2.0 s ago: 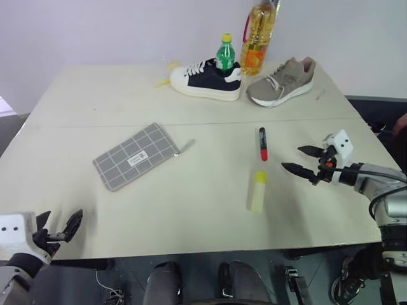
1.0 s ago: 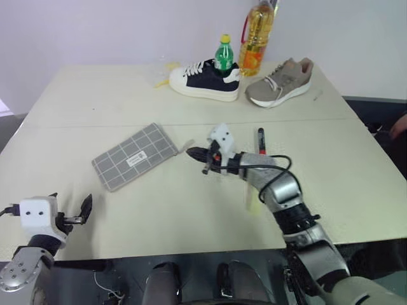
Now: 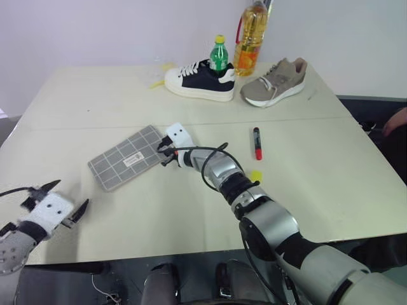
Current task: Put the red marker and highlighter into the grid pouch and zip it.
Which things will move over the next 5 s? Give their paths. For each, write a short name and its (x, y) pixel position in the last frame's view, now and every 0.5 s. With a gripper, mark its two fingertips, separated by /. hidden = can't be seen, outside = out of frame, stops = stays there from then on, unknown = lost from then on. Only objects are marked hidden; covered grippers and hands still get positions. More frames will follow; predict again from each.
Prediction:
grey grid zipper pouch: (130, 158) (134, 157) (137, 156) (162, 153) (171, 156) (179, 156) (182, 154) (184, 152) (191, 144) (210, 145) (207, 142)
left gripper: (61, 180)/(88, 199) (91, 176)/(107, 189) (122, 173)/(125, 180) (140, 165)/(145, 168) (151, 169)/(156, 173) (163, 170)/(169, 173) (168, 168)/(173, 171) (165, 163)/(170, 166) (176, 156)/(180, 159) (188, 149)/(191, 151) (185, 148)/(189, 150)
right gripper: (159, 149)/(158, 152) (165, 146)/(164, 150) (171, 144)/(170, 147) (212, 117)/(197, 134) (207, 135)/(203, 141) (208, 140)/(205, 144) (208, 145)/(206, 149) (212, 140)/(210, 144) (203, 142)/(201, 146) (191, 154)/(190, 158) (195, 148)/(198, 160)

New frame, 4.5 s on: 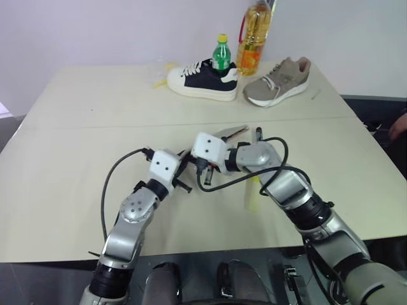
grey grid zipper pouch: (210, 145) (207, 142) (203, 139) (187, 133) (182, 132) (181, 131) (184, 133) (189, 137) (199, 146) (202, 146) (205, 146)
black marker with red cap: (261, 144) hidden hidden (261, 144) (250, 136) (234, 125) (228, 125) (224, 129) (215, 143) hidden hidden
left gripper: (188, 149)/(191, 151) (185, 148)/(189, 150) (182, 147)/(187, 149) (168, 145)/(173, 146) (164, 144)/(169, 145) (163, 143)/(168, 145) (166, 145)/(170, 147) (170, 150)/(174, 152) (176, 157)/(181, 160) (180, 158)/(184, 160) (183, 158)/(188, 160)
right gripper: (191, 154)/(190, 158) (195, 148)/(198, 160) (198, 141)/(205, 162) (246, 132)/(241, 150) (252, 132)/(251, 140) (241, 125)/(241, 129) (235, 125)/(235, 129) (232, 128)/(232, 132) (230, 138)/(228, 143) (253, 140)/(241, 153) (275, 142)/(254, 163)

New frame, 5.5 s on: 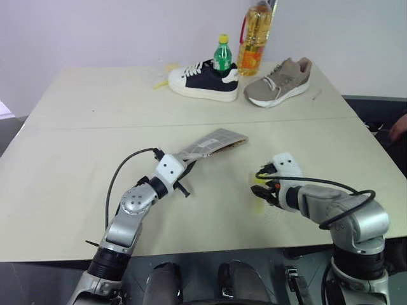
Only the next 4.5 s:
grey grid zipper pouch: (211, 146) (209, 146) (207, 145) (209, 146) (216, 152) (213, 145) (215, 132) (223, 147) (223, 147) (216, 146)
yellow highlighter: (259, 192) (268, 146) (250, 146) (247, 147) (233, 151) (218, 151) hidden hidden hidden hidden
left gripper: (191, 158)/(196, 161) (185, 158)/(189, 160) (184, 156)/(189, 158) (186, 158)/(191, 159) (194, 161)/(198, 164) (189, 153)/(194, 155) (186, 139)/(192, 139) (192, 148)/(196, 151) (191, 149)/(194, 153) (184, 149)/(188, 154)
right gripper: (258, 174)/(251, 188) (263, 141)/(259, 148) (243, 137)/(241, 149) (238, 140)/(240, 151) (223, 146)/(224, 157) (222, 117)/(217, 146) (222, 109)/(211, 134) (198, 130)/(192, 154) (199, 134)/(196, 146) (208, 131)/(206, 134)

